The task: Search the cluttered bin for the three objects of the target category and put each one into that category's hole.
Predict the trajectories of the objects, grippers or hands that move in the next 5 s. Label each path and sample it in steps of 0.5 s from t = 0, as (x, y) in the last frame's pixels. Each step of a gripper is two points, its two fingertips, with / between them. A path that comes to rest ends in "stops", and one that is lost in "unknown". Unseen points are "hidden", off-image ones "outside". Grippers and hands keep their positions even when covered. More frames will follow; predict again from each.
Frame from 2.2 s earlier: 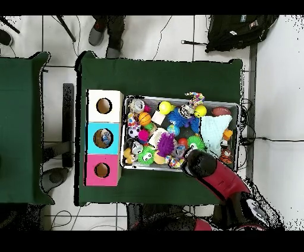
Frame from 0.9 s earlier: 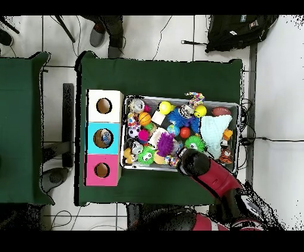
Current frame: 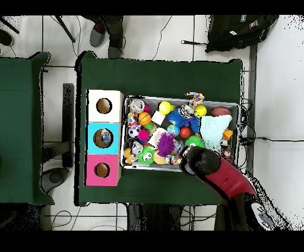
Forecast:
gripper: (188, 154)/(195, 160) (192, 151)/(199, 157) (192, 146)/(199, 153) (190, 140)/(198, 146) (189, 136)/(197, 142) (183, 137)/(191, 143) (179, 138)/(186, 143) (180, 137)/(187, 142) (182, 133)/(189, 139) (182, 134)/(189, 139) (185, 135)/(192, 141)

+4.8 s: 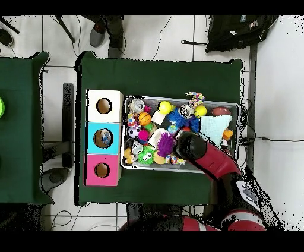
gripper: (182, 135)/(189, 140) (186, 136)/(193, 141) (188, 136)/(195, 142) (194, 142)/(194, 142) (192, 140)/(192, 140) (186, 137)/(193, 143) (182, 140)/(188, 145) (181, 140)/(188, 146) (181, 141)/(186, 145) (182, 141)/(186, 144) (181, 138)/(184, 141)

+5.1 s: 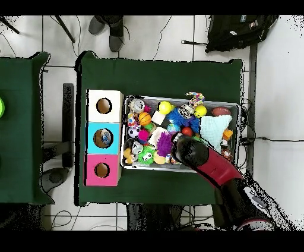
gripper: (180, 138)/(184, 141) (175, 139)/(180, 142) (169, 142)/(174, 145) (158, 143)/(163, 145) (146, 136)/(151, 140) (136, 133)/(141, 137) (124, 135)/(129, 139) (117, 135)/(121, 139) (111, 131)/(115, 135) (110, 127)/(113, 131) (110, 124)/(114, 128)

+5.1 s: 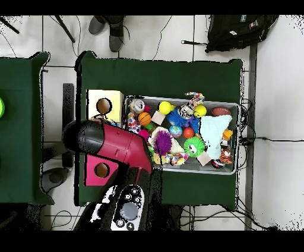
gripper: (110, 124)/(114, 128) (113, 121)/(117, 126) (114, 121)/(117, 126) (114, 125)/(118, 129) (114, 134)/(118, 139) (111, 135)/(115, 140) (103, 136)/(107, 140) (103, 134)/(107, 138) (109, 133)/(113, 138) (108, 132)/(114, 140) (108, 132)/(114, 140)

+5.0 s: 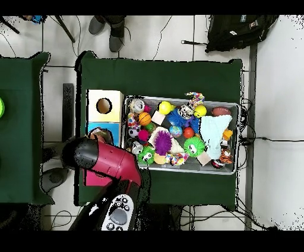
gripper: (107, 132)/(113, 140) (101, 132)/(107, 140) (103, 132)/(109, 140) (134, 124)/(140, 133) (145, 121)/(149, 127) (143, 122)/(143, 122) (142, 121)/(142, 121) (142, 118)/(142, 118) (144, 110)/(144, 110) (145, 106)/(145, 106) (154, 105)/(154, 105)

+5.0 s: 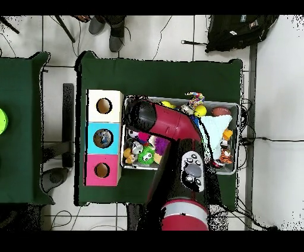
gripper: (151, 106)/(151, 106) (163, 109)/(163, 109) (163, 120)/(163, 120) (160, 118)/(160, 118) (160, 118)/(160, 118) (160, 118)/(160, 118) (157, 118)/(157, 118) (156, 118)/(156, 118) (153, 121)/(153, 121) (151, 127)/(151, 127) (146, 132)/(146, 132)

